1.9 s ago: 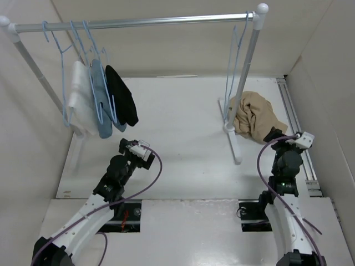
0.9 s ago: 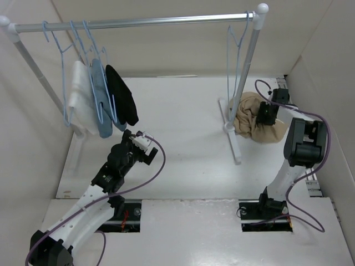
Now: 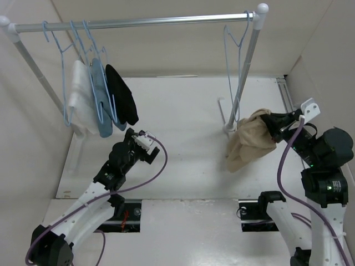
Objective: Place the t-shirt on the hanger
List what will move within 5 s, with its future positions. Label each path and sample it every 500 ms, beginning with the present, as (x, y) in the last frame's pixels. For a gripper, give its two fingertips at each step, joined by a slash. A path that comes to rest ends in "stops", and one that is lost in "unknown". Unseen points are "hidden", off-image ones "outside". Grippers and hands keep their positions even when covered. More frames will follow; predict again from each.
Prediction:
tan t-shirt: (250, 140) (230, 156) (233, 156) (215, 147) (192, 145) (184, 146) (180, 147) (179, 148) (179, 149) (179, 149) (181, 143)
light blue wire hanger: (234, 69) (232, 68) (235, 65) (230, 68) (235, 68) (236, 67) (235, 65) (237, 64) stops
robot's left gripper: (139, 133)/(156, 146) (140, 132)/(157, 145) (140, 131)/(157, 144) (141, 130)/(158, 143) (139, 130)/(156, 143) (139, 129)/(156, 143) (133, 131)/(151, 143) (135, 136)/(152, 149) (134, 142)/(148, 158) (132, 142)/(147, 158) (130, 142)/(146, 156)
robot's right gripper: (261, 112)/(261, 112) (252, 117)/(252, 117) (248, 112)/(248, 112) (216, 114)/(216, 114) (192, 108)/(192, 108) (178, 78)/(178, 78) (183, 87)/(200, 75) (180, 140)/(189, 124) (185, 179)/(187, 160) (180, 183)/(179, 167) (177, 171)/(177, 171)

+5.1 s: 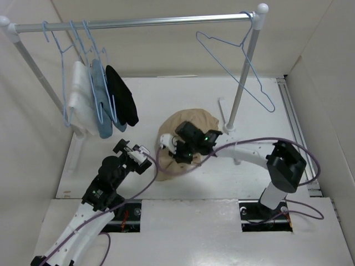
tan t-shirt: (182, 141) (183, 133) (180, 127) (179, 129) (179, 128) (177, 129) (168, 137) (168, 151) (169, 155) stops
robot's left gripper: (129, 141)/(146, 155) (129, 142)/(146, 156) (135, 143)/(149, 159) (156, 144)/(163, 161) (170, 142)/(173, 161) (169, 150)/(169, 151) (131, 161)/(131, 162) (133, 149)/(133, 171) (160, 137)/(164, 153) (164, 131)/(168, 145) (169, 134)/(169, 135)
robot's right gripper: (176, 162)/(176, 162) (170, 106)/(170, 106) (155, 76)/(170, 66) (183, 116)/(185, 114) (192, 125)/(201, 118) (196, 144)/(202, 138) (202, 143)/(202, 143) (218, 166)/(218, 166) (218, 166)/(218, 166) stops

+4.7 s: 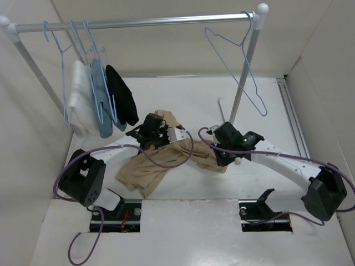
light blue wire hanger: (237, 63) (237, 65) (235, 66) (234, 67) (234, 68) (233, 69) (233, 69) (228, 63) (229, 97) (226, 140) (218, 153)
robot's left gripper: (167, 138)/(167, 140) (171, 122)/(171, 123) (168, 132)/(169, 133) (168, 132)/(169, 133) (170, 133)/(171, 134) (172, 134)/(172, 134) (172, 133)/(172, 134) (172, 133)/(172, 134) (171, 134)/(172, 135) (172, 133)/(172, 134) (174, 128)/(175, 129)
robot's right gripper: (219, 164)/(219, 164) (213, 164)/(222, 157) (192, 161)/(199, 147) (228, 84)/(244, 69) (230, 58)/(257, 53) (221, 73)/(244, 67) (225, 78)/(245, 74) (229, 71)/(229, 71) (231, 100)/(231, 100) (228, 153)/(228, 153) (219, 164)/(219, 164)

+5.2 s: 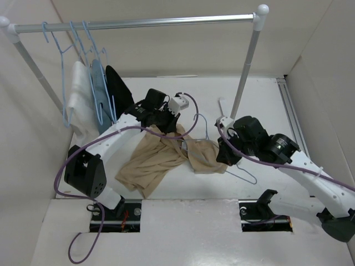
tan t-shirt: (169, 157) (169, 157) (169, 156) (169, 152) (169, 150) (169, 148) (169, 147) (171, 146) (169, 147) stops
light blue wire hanger: (215, 153) (215, 145) (208, 147) (204, 141) (202, 134) (200, 128) (200, 129) (201, 126) (202, 129) (203, 133) (201, 134)
robot's left gripper: (175, 129)/(176, 130) (174, 131)/(174, 131) (180, 123)/(180, 124) (188, 120)/(188, 120) (188, 119)/(190, 127) (175, 104)/(178, 123) (176, 95)/(179, 116) (161, 113)/(175, 127) (165, 113)/(172, 119) (172, 124)/(173, 125) (174, 138)/(174, 139)
robot's right gripper: (216, 160)/(216, 160) (217, 151)/(217, 151) (211, 153)/(211, 153) (206, 141)/(206, 141) (205, 139)/(205, 139) (204, 140)/(204, 140) (205, 141)/(205, 141) (207, 142)/(207, 142) (210, 143)/(210, 143) (211, 143)/(211, 143) (210, 137)/(210, 137)

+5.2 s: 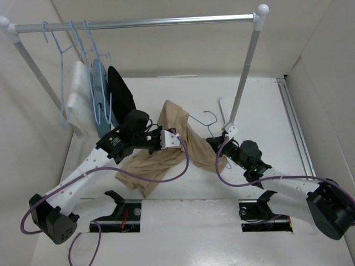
tan t-shirt: (168, 150) (168, 153) (169, 156) stops
light blue wire hanger: (200, 134) (197, 138) (197, 142) (196, 143) (193, 140) (186, 128) (179, 127) (174, 126) stops
robot's left gripper: (171, 142)/(171, 145) (165, 116)/(169, 138) (174, 115)/(173, 129) (178, 126)/(177, 128) (181, 130)/(181, 132) (173, 128)/(173, 129) (166, 128)/(166, 129) (161, 132)/(161, 132) (163, 129)/(163, 130) stops
robot's right gripper: (206, 138)/(206, 138) (202, 143)/(202, 143) (202, 144)/(202, 144) (202, 145)/(202, 145) (199, 141)/(199, 141) (206, 128)/(222, 114) (185, 164)/(189, 153) (181, 165)/(188, 154) (193, 154)/(207, 138) (193, 167)/(201, 158) (196, 162)/(199, 159)

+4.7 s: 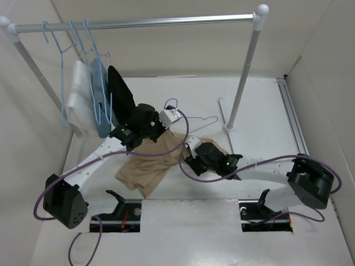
tan t-shirt: (166, 157) (166, 156) (172, 154) (173, 155) (173, 157) (173, 156) (176, 155) (176, 151) stops
light blue wire hanger: (174, 124) (173, 124) (179, 125) (177, 132) (174, 137) (176, 135) (180, 135) (177, 124) (175, 128) (175, 130) (178, 129)
robot's left gripper: (163, 129)/(164, 130) (162, 128)/(163, 129) (160, 128)/(161, 129) (155, 132)/(155, 133) (152, 135)/(152, 136) (153, 130)/(153, 131) (158, 132)/(158, 133) (157, 125)/(157, 126) (153, 124)/(154, 125) (151, 123)/(151, 124) (155, 122)/(155, 123)
robot's right gripper: (191, 166)/(198, 158) (201, 155)/(201, 155) (230, 132)/(230, 132) (231, 133)/(231, 133) (230, 133)/(230, 133) (229, 134)/(229, 134) (228, 130)/(228, 130) (233, 127)/(233, 127) (232, 130)/(232, 130) stops

